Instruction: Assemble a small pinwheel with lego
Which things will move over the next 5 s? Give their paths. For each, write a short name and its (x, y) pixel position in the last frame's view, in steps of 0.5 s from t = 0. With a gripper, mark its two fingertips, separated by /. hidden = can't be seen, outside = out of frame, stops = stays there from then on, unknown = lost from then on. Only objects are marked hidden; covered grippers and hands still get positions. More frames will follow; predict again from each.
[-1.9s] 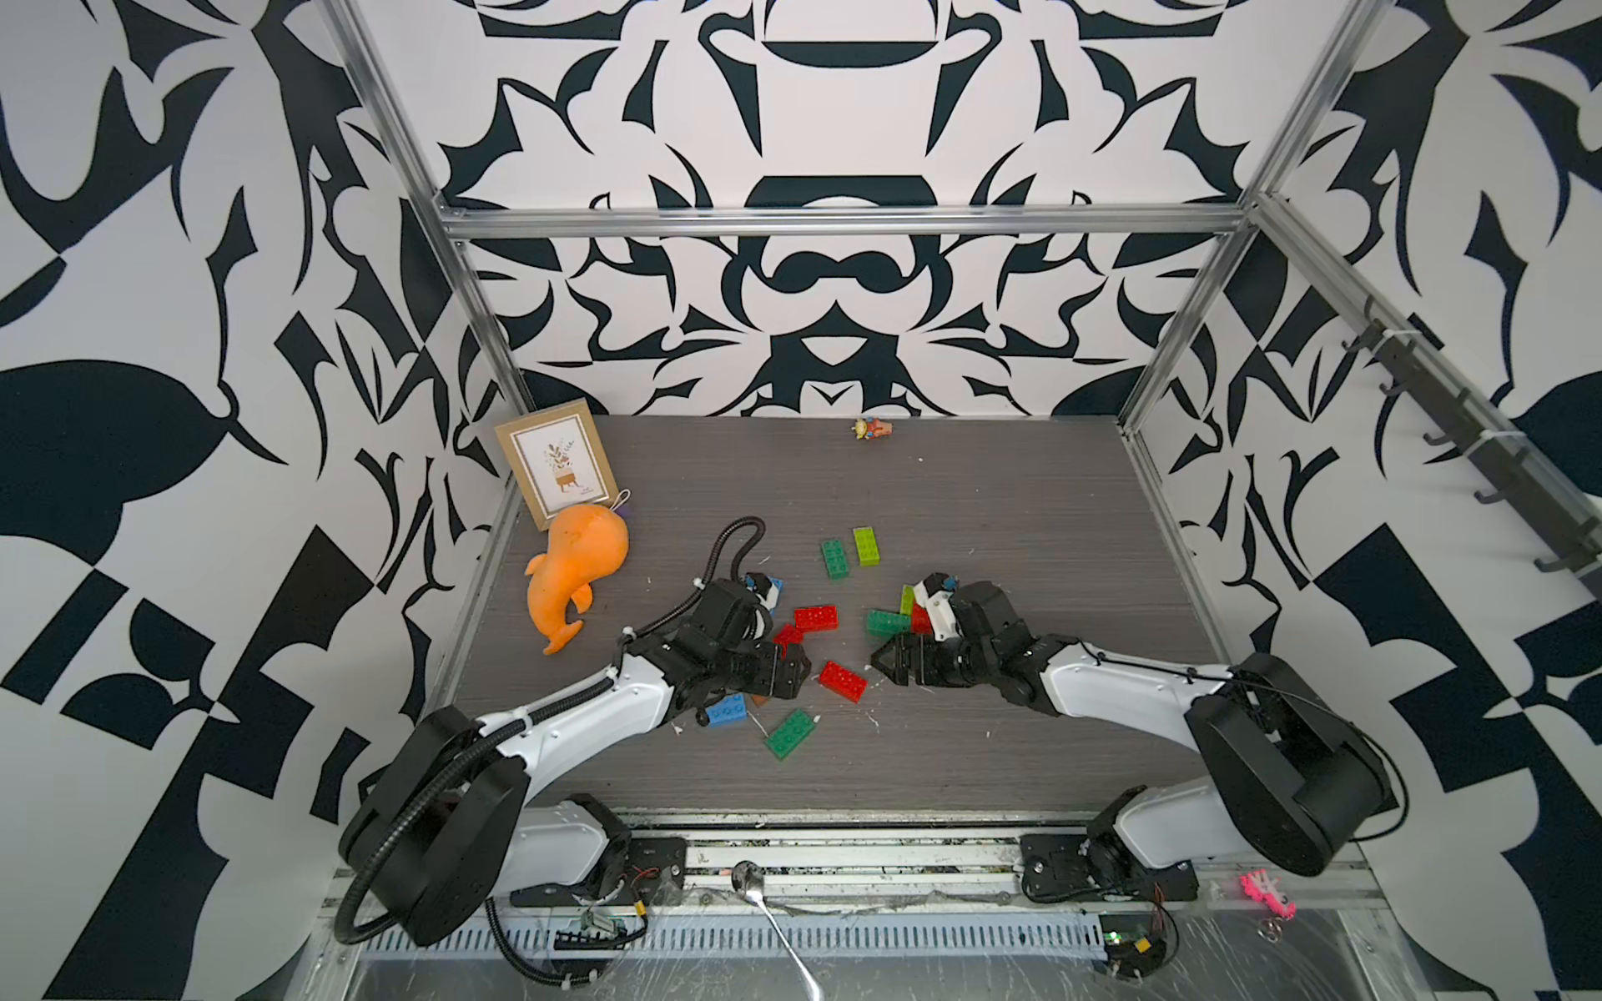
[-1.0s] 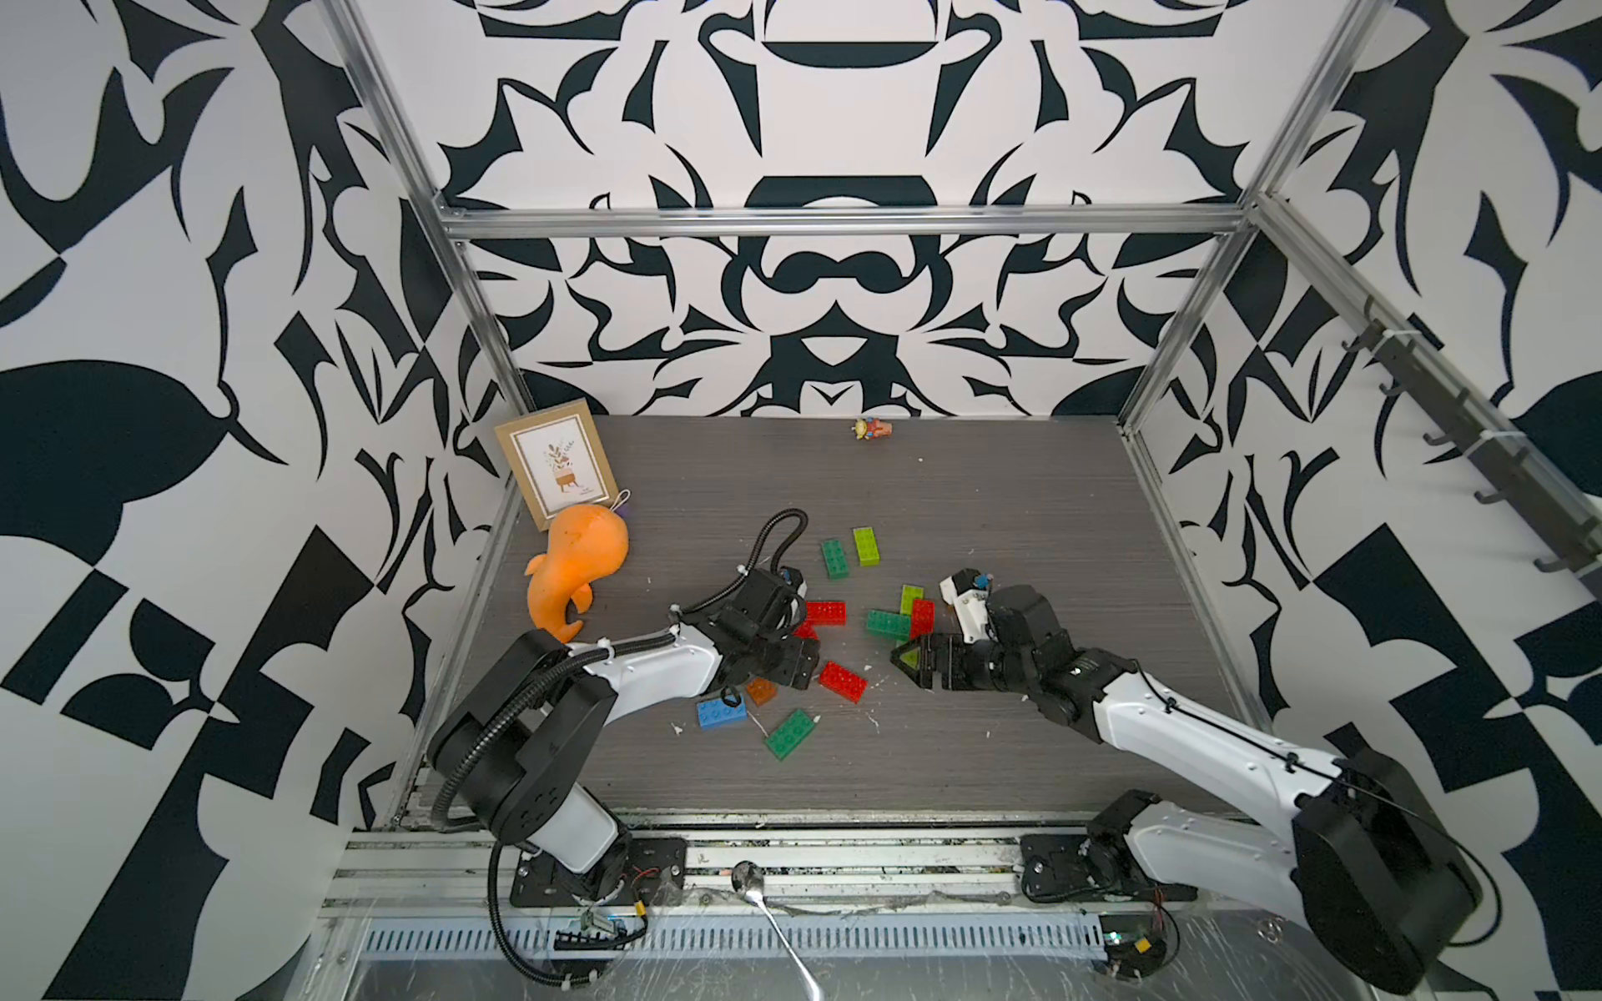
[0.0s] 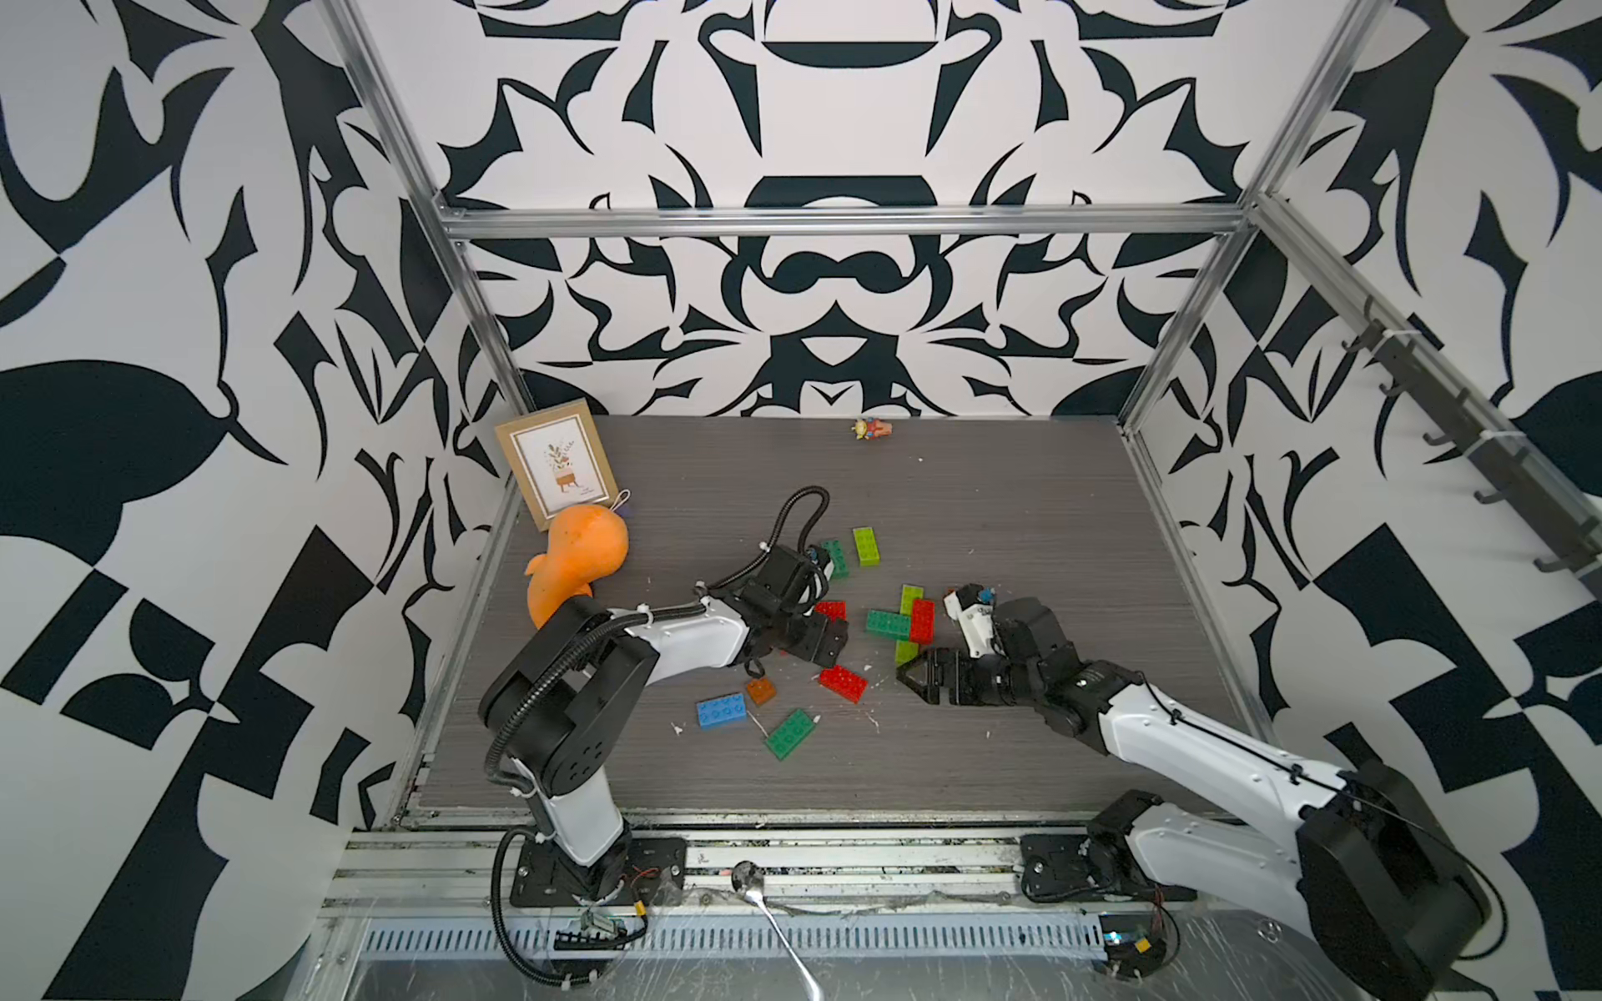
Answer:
red lego brick: hidden (811, 641) (813, 643) hidden hidden hidden (881, 656) (886, 649) (889, 641) stops
robot's left gripper: (793, 620)/(845, 642) (788, 648)/(830, 664) (792, 661)/(822, 672) (801, 661)/(824, 670) (795, 682)/(815, 690) (827, 699)/(846, 709) (857, 680)/(876, 691) (864, 668)/(882, 680) (865, 660)/(883, 671) (874, 648)/(892, 660) (870, 642)/(888, 654)
robot's right gripper: (899, 673)/(939, 674) (900, 673)/(939, 674) (900, 673)/(939, 673) (900, 673)/(939, 674) (888, 668)/(926, 672) (871, 653)/(907, 658) (893, 655)/(935, 660) (895, 650)/(938, 655) (906, 638)/(948, 647) stops

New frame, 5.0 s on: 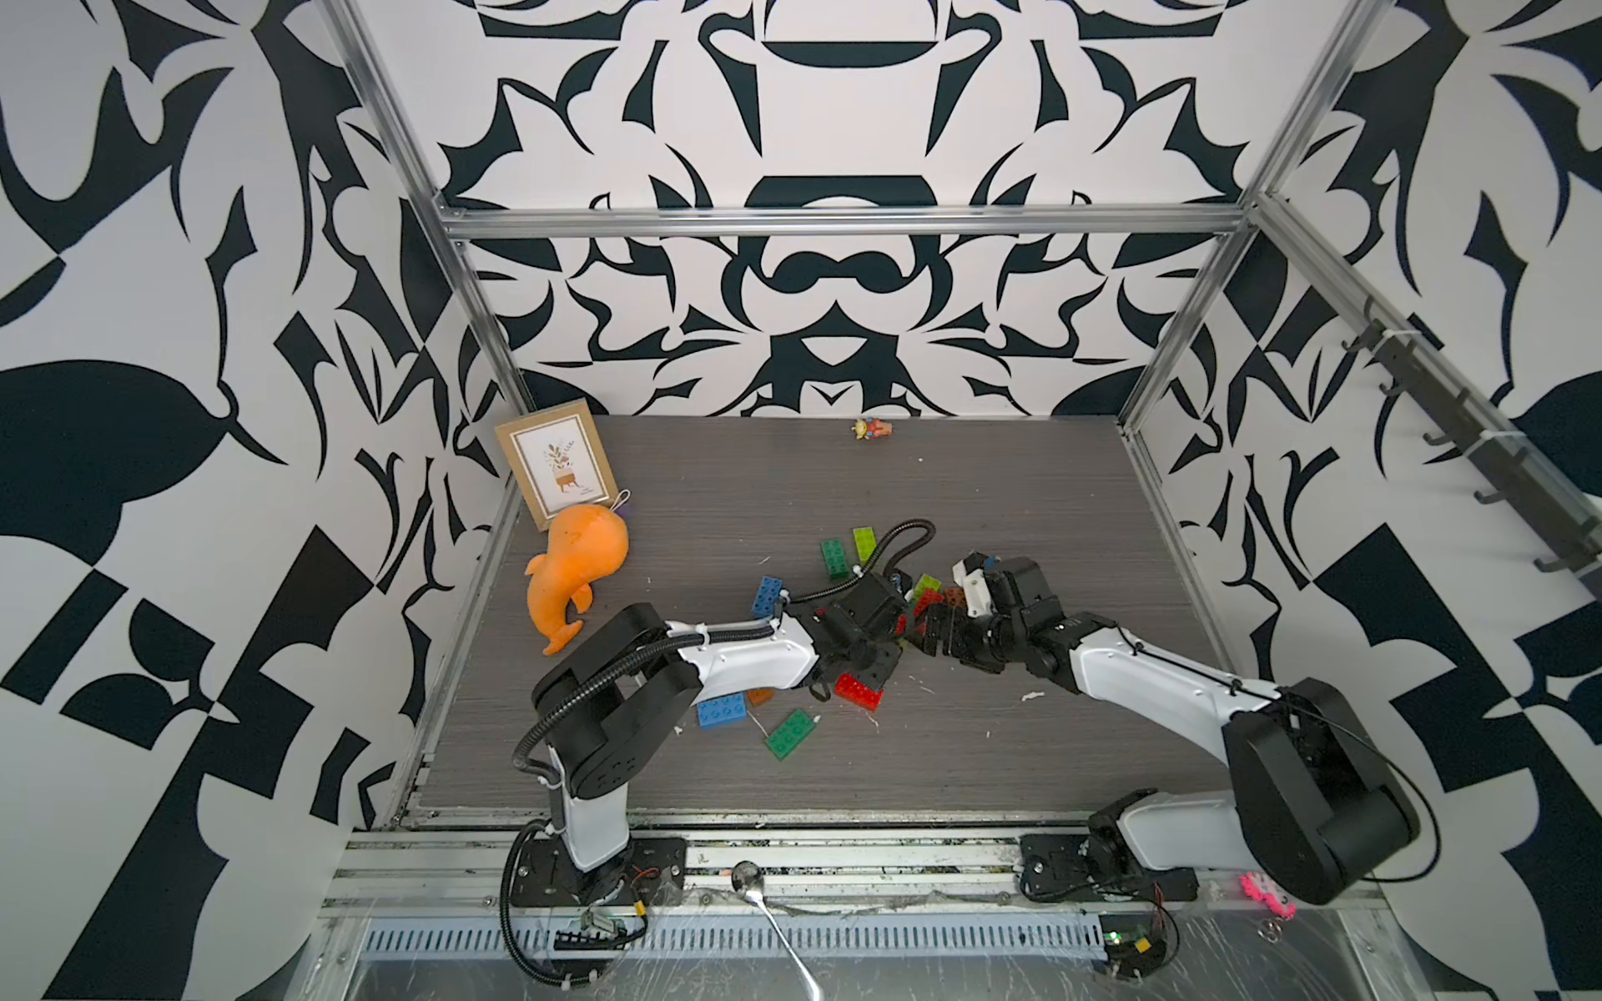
robot's left gripper: (870, 642)/(888, 654) (875, 641)/(892, 654) (876, 642)/(893, 654) (878, 639)/(895, 651) (880, 630)/(906, 649) (854, 615)/(901, 645) (797, 620)/(856, 644) (774, 655)/(835, 667) (792, 643)/(847, 642) (790, 632)/(847, 631) (816, 588)/(860, 586)
robot's right gripper: (905, 631)/(945, 643) (905, 626)/(944, 639) (906, 621)/(945, 635) (909, 618)/(947, 632) (911, 615)/(948, 629) (915, 616)/(953, 631) (907, 613)/(946, 627) (911, 621)/(954, 628) (919, 640)/(961, 645) (903, 632)/(941, 646) (882, 618)/(914, 633)

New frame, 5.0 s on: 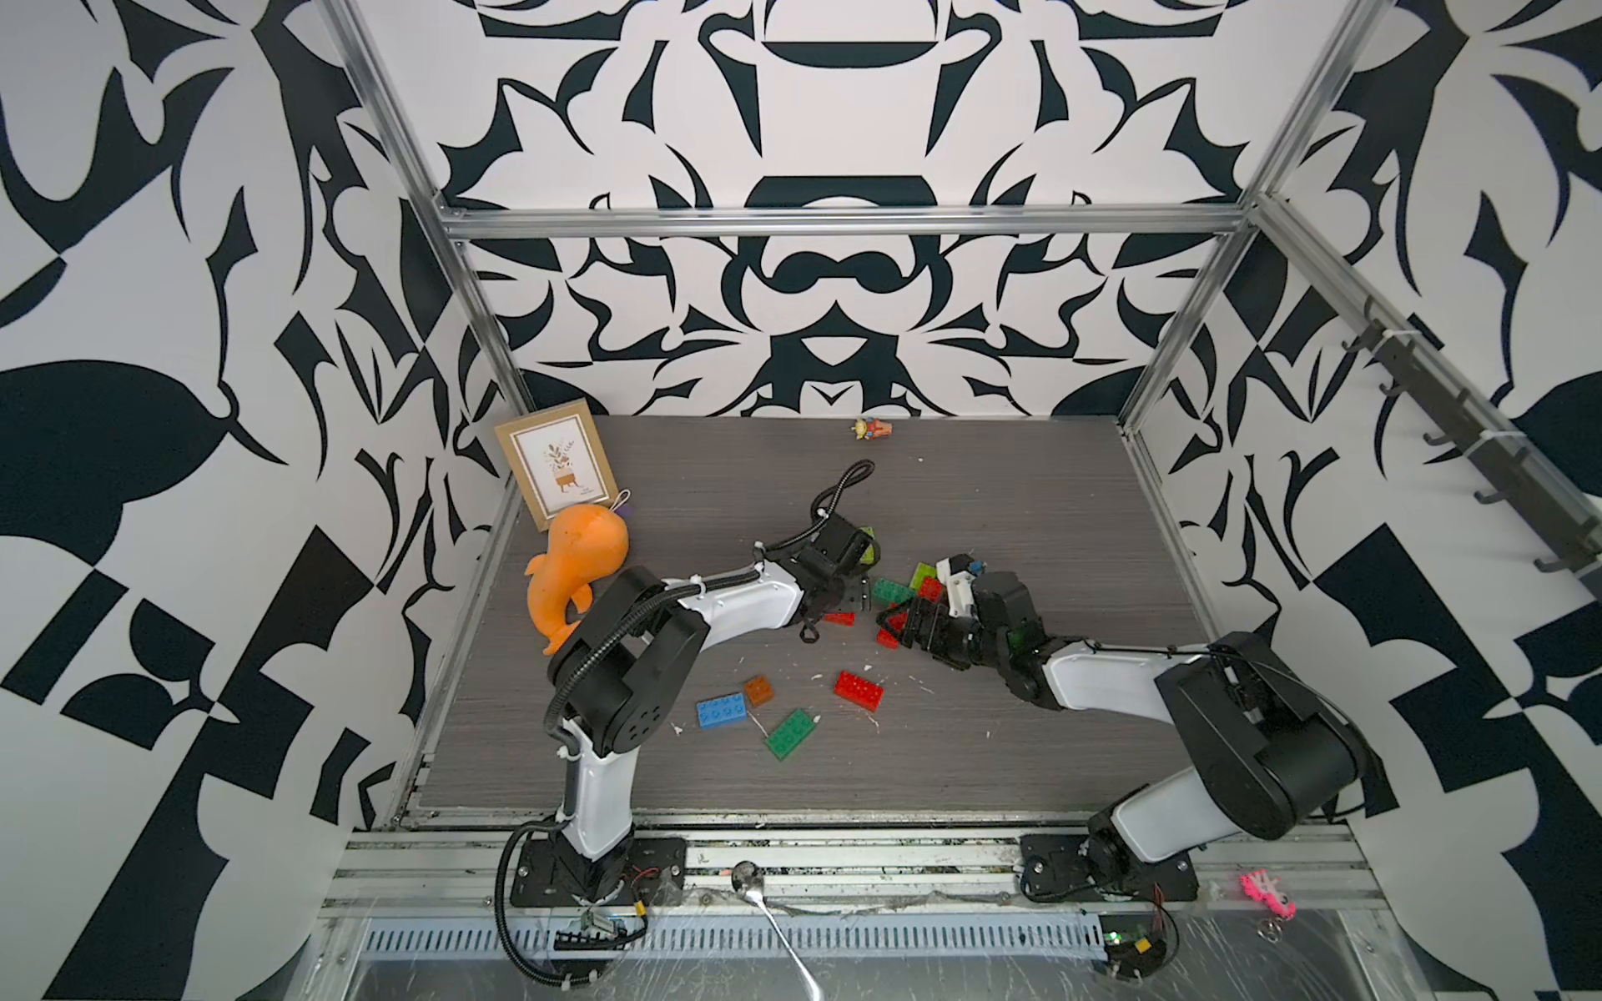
dark green lego brick: hidden hidden hidden hidden (824, 566) (828, 618) (833, 644) (836, 662) stops
robot's left gripper: (816, 588)/(860, 586) (812, 576)/(852, 574) (820, 567)/(851, 565) (822, 566)/(842, 567) (807, 575)/(826, 581) (812, 616)/(820, 638) (820, 639)/(822, 663) (825, 656)/(825, 680) stops
robot's right gripper: (882, 618)/(914, 633) (900, 612)/(935, 625) (908, 627)/(945, 638) (912, 630)/(951, 640) (899, 599)/(936, 589) (870, 639)/(893, 588) (855, 693)/(862, 648) (852, 685)/(859, 642) (847, 681)/(850, 653) stops

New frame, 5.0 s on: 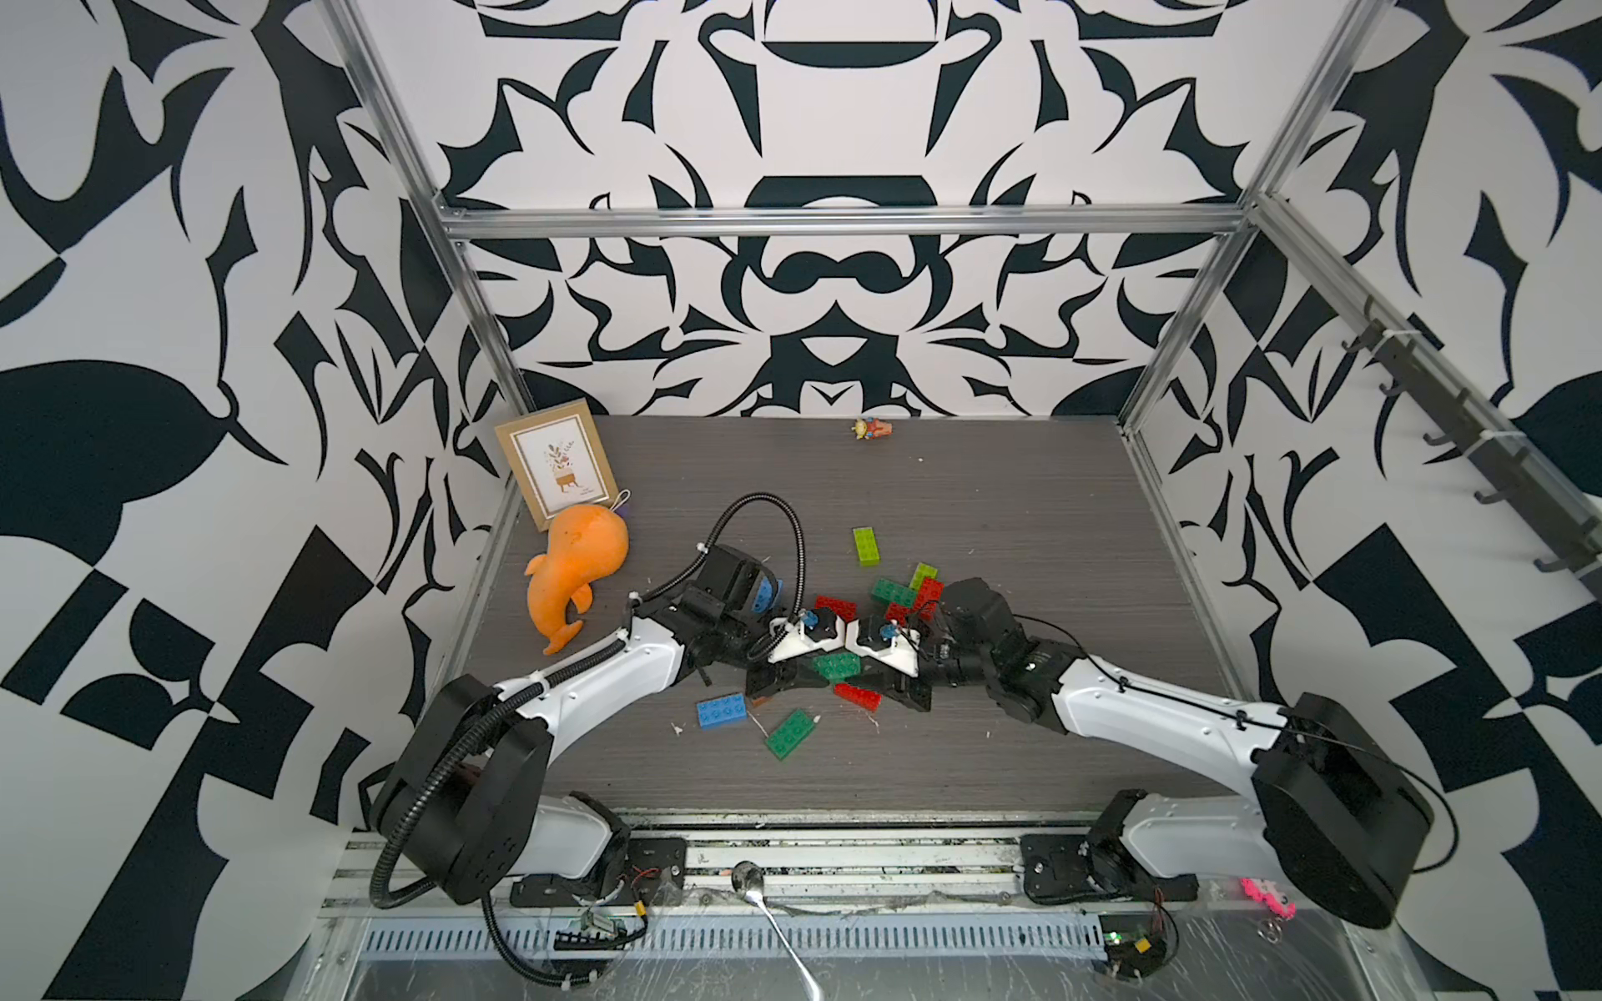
dark green lego brick: (836, 666) (836, 666) (864, 654) (895, 640) (929, 636) (929, 633) (907, 627) stops
red lego brick: (891, 626) (891, 626) (891, 626) (891, 626) (891, 626) (891, 626) (876, 615) (871, 606) stops
robot's left gripper: (826, 659)/(826, 682) (826, 659)/(826, 682) (835, 636)/(839, 680) (792, 582)/(831, 630) (737, 583)/(791, 596) (735, 589)/(789, 599) (736, 593)/(790, 603) (748, 603)/(800, 613) (757, 598)/(807, 609) (770, 603)/(816, 612) (773, 610)/(817, 618)
robot's right gripper: (847, 681)/(850, 653) (847, 681)/(851, 652) (853, 668)/(857, 645) (897, 651)/(907, 633) (934, 650)/(950, 639) (933, 646)/(950, 638) (910, 643)/(926, 634) (903, 630)/(919, 621) stops

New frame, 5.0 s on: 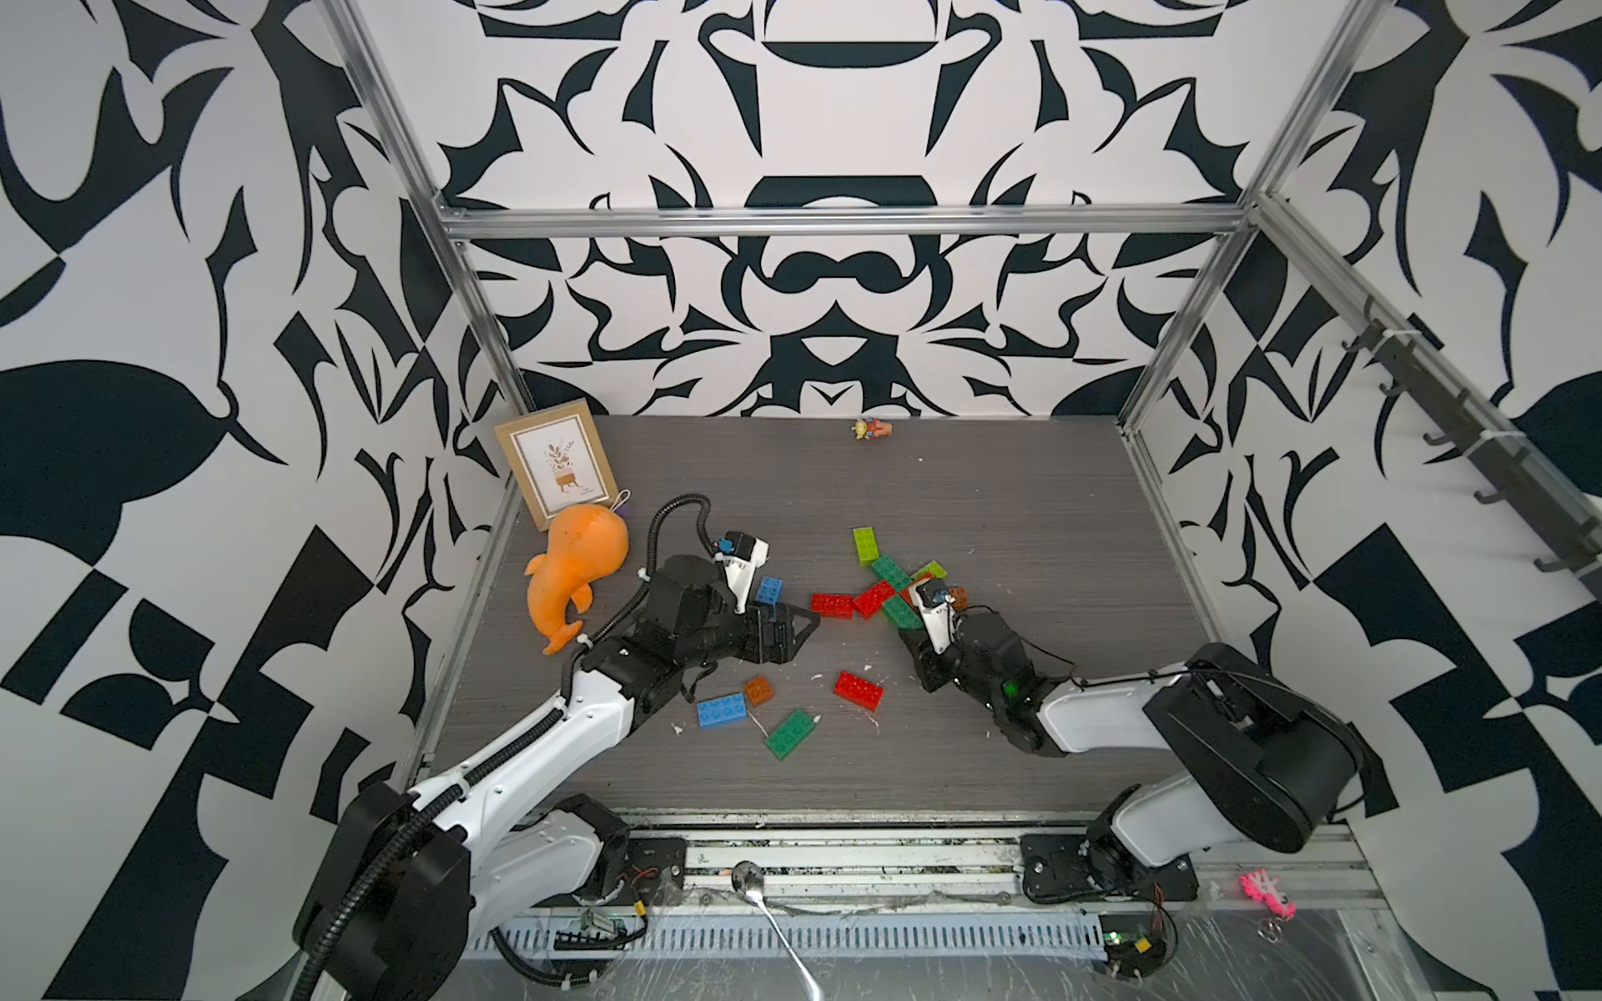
robot's left gripper: (773, 609)/(817, 618) (803, 612)/(825, 617) (877, 629)/(884, 631) (899, 610)/(900, 611) (899, 603)/(900, 603) (896, 604)/(898, 604) (897, 602)/(898, 602) (907, 597)/(908, 597) (868, 567)/(891, 570) (779, 644)/(828, 674) (798, 648)/(843, 682)
robot's right gripper: (903, 631)/(919, 621) (903, 634)/(919, 625) (902, 632)/(918, 623) (900, 631)/(916, 622) (901, 632)/(916, 623) (901, 633)/(917, 623) (901, 632)/(917, 622) (898, 620)/(948, 594) (967, 585)/(1026, 585) (955, 618)/(1000, 619) (947, 598)/(977, 597)

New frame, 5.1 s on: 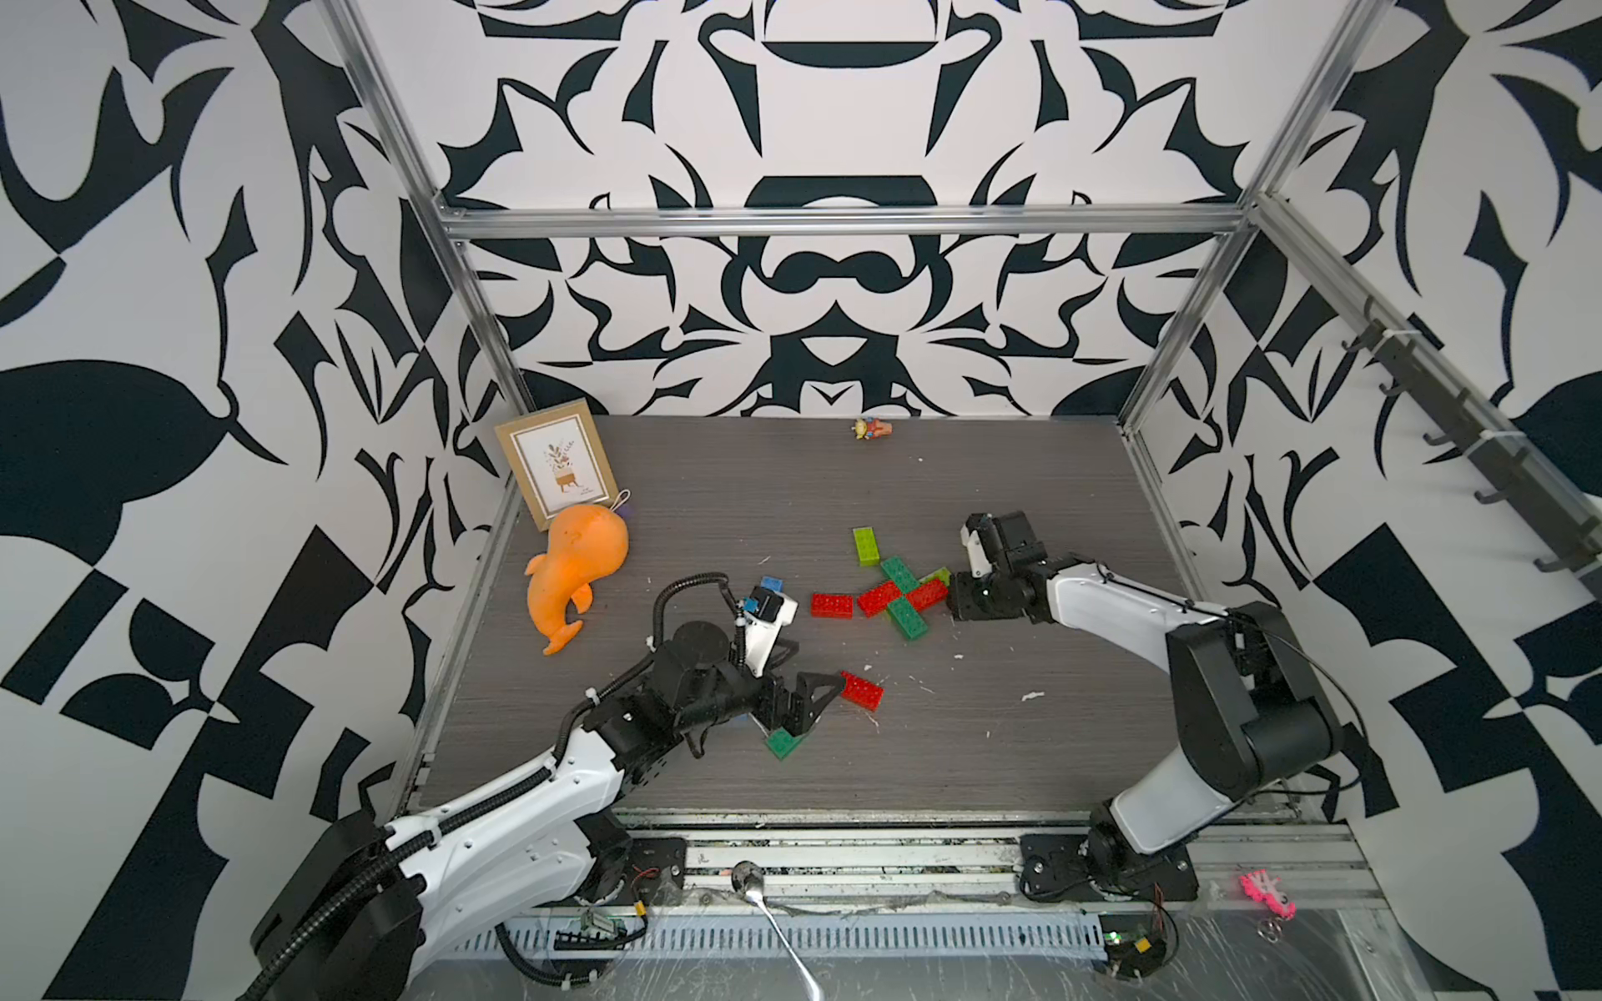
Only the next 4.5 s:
robot's left gripper: (799, 648)/(843, 682) (801, 649)/(845, 685) (811, 657)/(852, 694) (816, 660)/(855, 697) stops
robot's right gripper: (947, 597)/(974, 596) (951, 595)/(968, 594) (975, 612)/(994, 614) (966, 651)/(985, 653) (959, 649)/(980, 650) (953, 645)/(982, 647) (953, 643)/(976, 644) (955, 641)/(974, 642) (938, 588)/(957, 584) (900, 589)/(917, 583)

